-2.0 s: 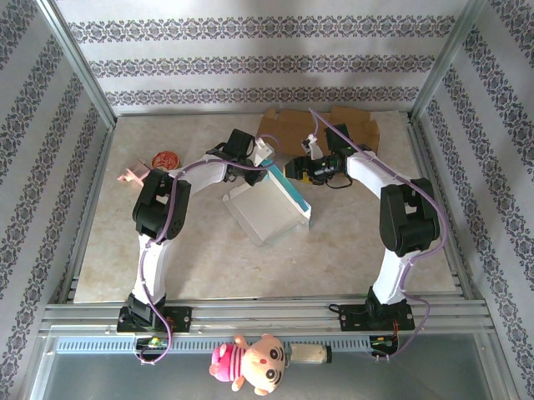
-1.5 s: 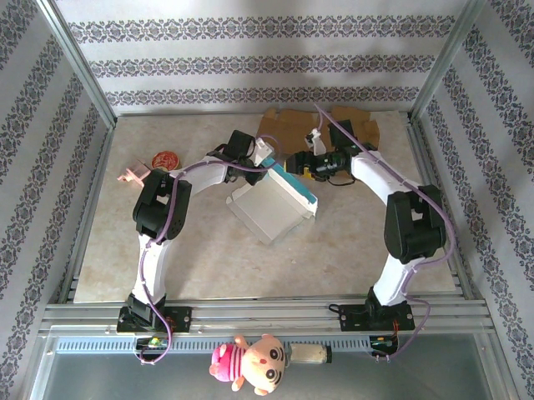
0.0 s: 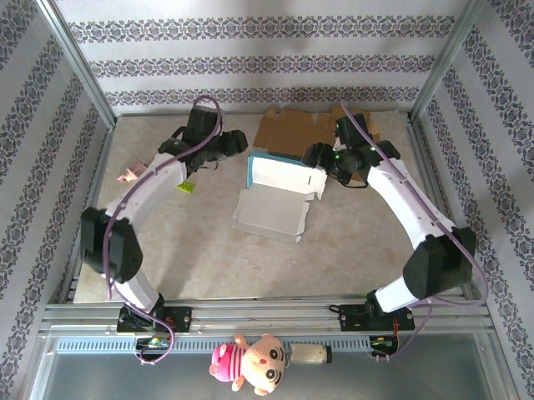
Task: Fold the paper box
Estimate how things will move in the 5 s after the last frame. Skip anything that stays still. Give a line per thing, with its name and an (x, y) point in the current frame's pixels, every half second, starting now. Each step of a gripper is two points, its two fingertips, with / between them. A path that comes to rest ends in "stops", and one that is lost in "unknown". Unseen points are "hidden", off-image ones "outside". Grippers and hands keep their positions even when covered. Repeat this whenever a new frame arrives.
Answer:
blue and white paper box: (278, 197) (281, 200) (285, 204) (287, 200) (290, 198) (295, 217) (284, 202) (273, 190) (272, 191) (274, 197) (277, 203)
robot's left gripper: (230, 148)/(244, 143) (242, 152)/(256, 145) (247, 162)/(255, 158) (246, 173)/(251, 170) (231, 172)/(243, 167) (238, 180)/(254, 173) (236, 182)/(251, 173) (225, 179)/(240, 166) (223, 169)/(234, 154) (231, 168)/(237, 160) (241, 179)/(249, 174)
robot's right gripper: (308, 161)/(328, 173) (303, 157)/(322, 168) (299, 163)/(317, 173) (304, 168)/(323, 176) (295, 205)/(314, 208) (300, 229)/(319, 230) (294, 218)/(310, 220) (279, 203)/(294, 205) (278, 202)/(293, 205) (276, 203)/(291, 205) (268, 207)/(287, 207)

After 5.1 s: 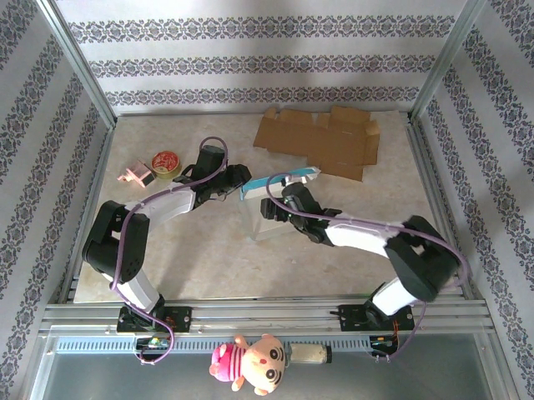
robot's left gripper: (241, 180)/(249, 176) (240, 180)/(248, 175) (241, 178)/(249, 174) (241, 178)/(249, 174) (242, 178)/(249, 173) (241, 178)/(250, 173) (233, 176)/(243, 168) (228, 200)/(239, 186) (236, 196)/(244, 185) (234, 193)/(240, 185) (232, 190)/(238, 182)
robot's right gripper: (266, 203)/(287, 202) (304, 165)/(325, 170) (296, 167)/(313, 172) (295, 169)/(312, 173) (289, 172)/(304, 175) (286, 170)/(297, 174) (286, 162)/(292, 165) (284, 159)/(289, 161) (283, 158)/(288, 160) (288, 152)/(302, 157) (293, 182)/(307, 185)

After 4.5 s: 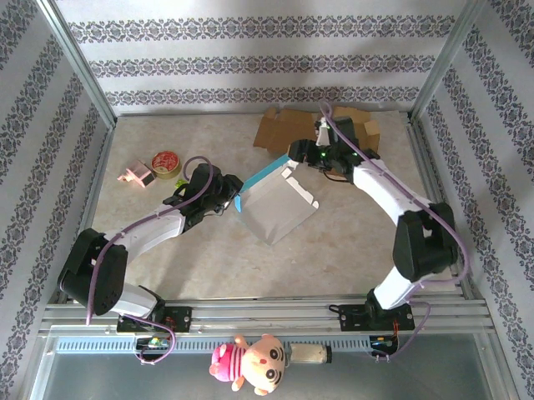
blue and white paper box: (275, 200) (275, 201) (274, 202) (274, 202) (274, 202) (274, 202) (274, 201) (274, 202) (270, 194) (260, 171) (261, 169)
robot's left gripper: (234, 193)/(240, 185) (231, 190)/(237, 182) (229, 187)/(235, 179) (230, 186)/(235, 179) (230, 186)/(236, 179) (230, 186)/(236, 179) (231, 187)/(237, 179) (233, 184)/(238, 177) (206, 176)/(219, 165) (253, 194)/(253, 194) (253, 195)/(253, 195)
robot's right gripper: (291, 152)/(305, 157) (291, 182)/(306, 184) (285, 179)/(299, 180) (283, 178)/(292, 179) (283, 183)/(293, 182) (303, 162)/(321, 159) (296, 165)/(304, 164) (296, 166)/(299, 167) (302, 164)/(303, 164) (299, 167)/(301, 167) (299, 169)/(301, 169)

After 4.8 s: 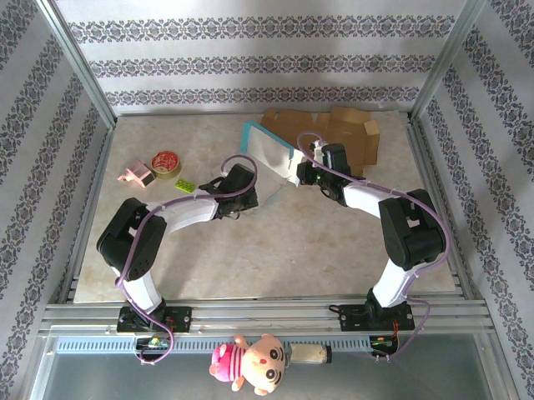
blue and white paper box: (261, 168) (262, 171) (262, 170) (263, 169) (257, 171) (249, 175) stops
robot's left gripper: (249, 199)/(249, 199) (268, 203)/(268, 203) (273, 201)/(273, 201) (275, 201)/(275, 201) (277, 200)/(277, 200) (275, 200)/(277, 198) (247, 178)/(252, 177) (246, 198)/(248, 198) (253, 203)/(255, 203) (254, 203)/(256, 203) (244, 182)/(253, 181)
robot's right gripper: (299, 169)/(301, 169) (298, 170)/(301, 170) (297, 172)/(297, 172) (294, 172)/(294, 172) (288, 168)/(288, 168) (281, 172)/(281, 172) (281, 172)/(281, 172) (280, 171)/(280, 171) (265, 171)/(272, 174) (275, 165)/(288, 164) (302, 139)/(314, 133)

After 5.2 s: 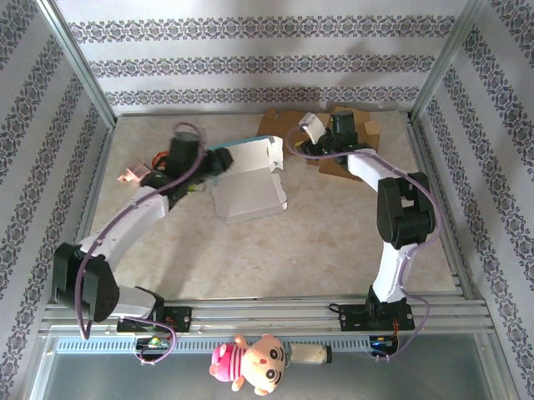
blue and white paper box: (247, 178) (247, 178) (248, 178) (249, 179) (251, 180) (252, 182) (254, 182) (256, 182) (262, 197) (267, 214) (260, 219)
robot's left gripper: (220, 163)/(230, 158) (189, 162)/(203, 145) (202, 156)/(211, 144) (207, 153)/(213, 146) (212, 154)/(218, 147) (214, 155)/(220, 148) (215, 155)/(221, 148) (216, 155)/(222, 148) (220, 162)/(230, 151) (202, 159)/(219, 150) (208, 199)/(226, 186)
robot's right gripper: (297, 145)/(307, 136) (293, 154)/(297, 143) (284, 156)/(287, 145) (284, 159)/(287, 147) (288, 155)/(291, 144) (280, 160)/(282, 149) (273, 160)/(276, 151) (271, 153)/(273, 149) (271, 151)/(271, 151) (281, 176)/(281, 176) (280, 187)/(280, 187)

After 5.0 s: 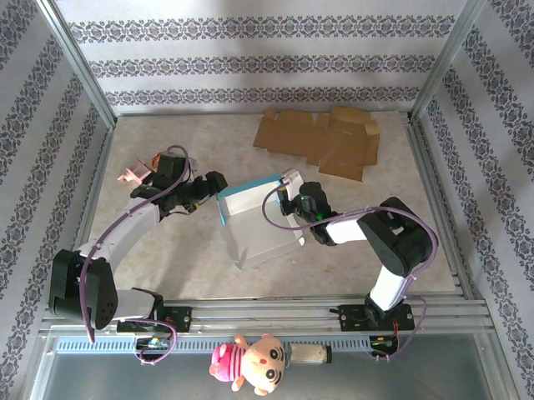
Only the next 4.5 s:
blue and white paper box: (260, 219) (261, 219) (261, 218) (262, 217) (261, 217) (272, 219) (291, 223) (300, 225) stops
robot's left gripper: (207, 198)/(225, 186) (216, 201)/(225, 193) (216, 200)/(226, 192) (216, 200)/(226, 192) (216, 200)/(226, 192) (188, 180)/(209, 170) (167, 184)/(192, 174) (176, 187)/(200, 177) (232, 182)/(252, 188) (244, 221)/(261, 226)
robot's right gripper: (280, 187)/(280, 187) (278, 187)/(280, 186) (279, 188)/(279, 188) (277, 183)/(280, 182) (276, 180)/(276, 180) (292, 153)/(292, 153) (261, 196)/(261, 196) (268, 223)/(259, 209) (307, 194)/(328, 190) (321, 199)/(342, 203)

